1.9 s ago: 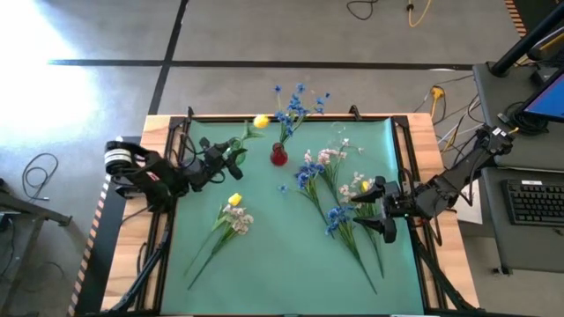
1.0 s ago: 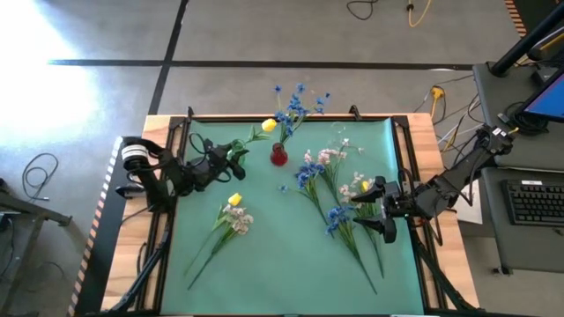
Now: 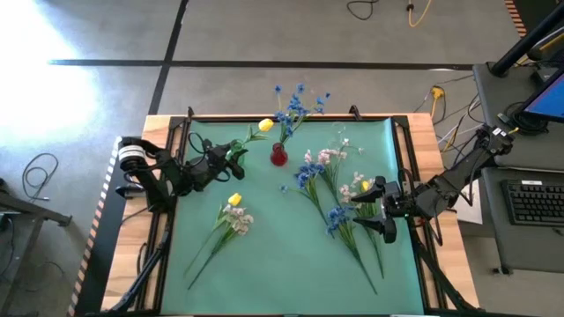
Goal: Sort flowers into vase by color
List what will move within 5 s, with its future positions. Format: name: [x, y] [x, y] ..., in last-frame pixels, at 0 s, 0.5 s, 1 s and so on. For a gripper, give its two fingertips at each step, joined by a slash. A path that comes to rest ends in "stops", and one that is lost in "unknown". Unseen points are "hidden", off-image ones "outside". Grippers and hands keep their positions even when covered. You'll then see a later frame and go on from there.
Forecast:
yellow tulip: [248, 142] [249, 140] [249, 142] [250, 142] [248, 143] [239, 146] [229, 151] stops
robot's left gripper: [238, 142]/[243, 146] [243, 136]/[249, 140] [239, 141]/[244, 146] [239, 143]/[245, 147] [238, 142]/[245, 148] [233, 143]/[241, 149] [229, 144]/[237, 149] stops

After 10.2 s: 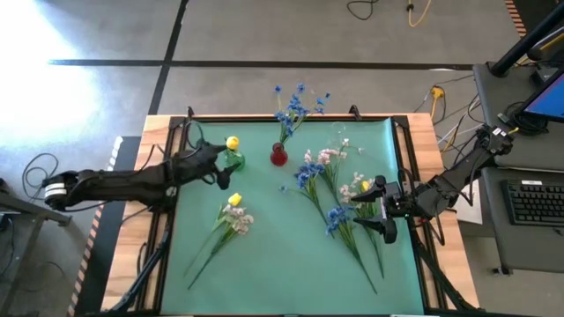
robot's left gripper: [229, 148]/[240, 163] [226, 148]/[236, 163] [212, 166]/[222, 178] [213, 208]/[217, 219] [224, 225]/[228, 243] [259, 228]/[264, 252] [272, 217]/[279, 236] [273, 209]/[280, 227] [270, 197]/[278, 214] stops
robot's right gripper: [354, 218]/[352, 199] [354, 218]/[352, 199] [355, 218]/[352, 200] [351, 234]/[351, 222] [356, 240]/[366, 228] [364, 232]/[376, 221] [368, 226]/[380, 217] [363, 228]/[375, 219] [360, 230]/[372, 222] [363, 228]/[372, 221] [367, 223]/[368, 222]

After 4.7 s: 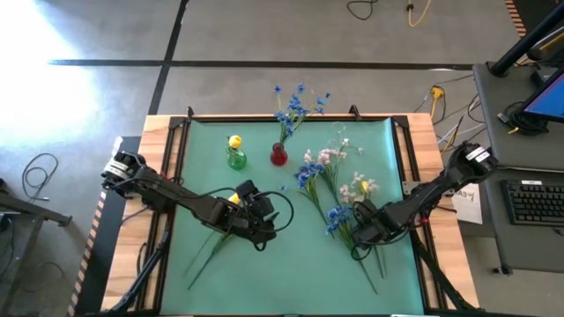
pale pink flower bunch: [364, 214] [359, 208] [360, 170] [351, 141] [349, 116] [357, 99] [357, 89] [352, 90] [348, 92] [347, 99] [345, 103]
robot's left gripper: [270, 194]/[278, 211] [270, 194]/[277, 210] [272, 196]/[280, 213] [271, 206]/[277, 224] [253, 191]/[261, 209] [236, 181]/[246, 198] [232, 178]/[242, 194] stops
robot's right gripper: [363, 227]/[370, 222] [365, 220]/[365, 219] [358, 183]/[358, 183] [348, 156]/[348, 155] [342, 116]/[342, 116] [356, 91]/[356, 91] [349, 94]/[349, 94] [345, 96]/[345, 96] [342, 99]/[343, 98] [338, 103]/[346, 101] [339, 110]/[354, 106]

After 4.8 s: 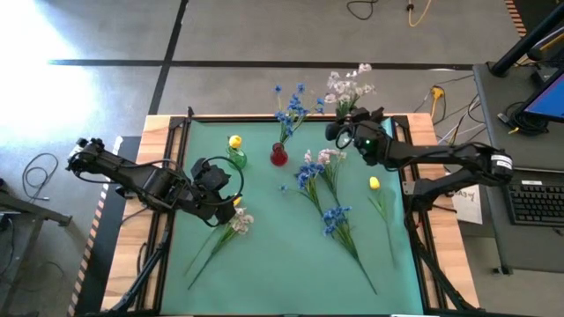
pale pink flower bunch: [224, 240] [224, 240] [224, 240] [224, 240] [224, 240] [224, 240] [224, 240] [226, 242] [237, 244] [264, 248] [294, 239]
robot's left gripper: [231, 177]/[241, 193] [232, 176]/[242, 193] [236, 190]/[245, 207] [229, 212]/[238, 227] [221, 223]/[232, 237] [212, 241]/[226, 253] [214, 243]/[226, 253] [220, 248]/[227, 253] [226, 252]/[227, 253] [258, 253]/[258, 253] [292, 231]/[292, 231]
robot's right gripper: [337, 107]/[349, 104] [343, 115]/[360, 110] [340, 133]/[356, 125] [346, 149]/[361, 140] [337, 185]/[347, 173] [338, 195]/[347, 183] [338, 195]/[346, 183] [338, 195]/[346, 183] [342, 204]/[349, 190] [346, 212]/[351, 196] [330, 226]/[331, 206]

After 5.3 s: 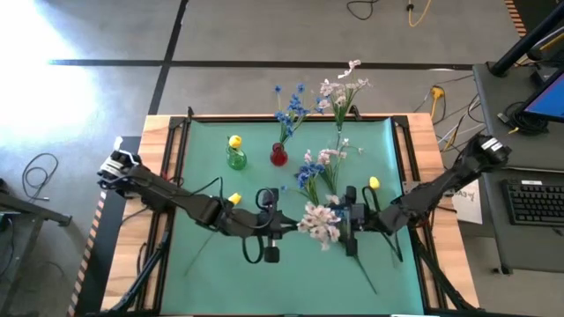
pale pink flower bunch: [307, 226] [312, 221] [314, 216] [315, 212] [326, 197] [347, 158] [356, 112] [358, 100] [351, 99] [346, 102] [345, 104]
robot's left gripper: [302, 225]/[302, 225] [310, 222]/[310, 222] [312, 217]/[312, 217] [312, 213]/[312, 215] [306, 211]/[308, 222] [280, 208]/[283, 218] [268, 212]/[271, 222] stops
robot's right gripper: [320, 230]/[320, 208] [311, 231]/[311, 209] [308, 230]/[308, 208] [307, 218]/[307, 213] [311, 210]/[311, 209] [331, 152]/[332, 151] [347, 107]/[348, 106] [353, 95]/[354, 94] [348, 96]/[349, 95] [343, 99]/[344, 98] [341, 102]/[347, 99]

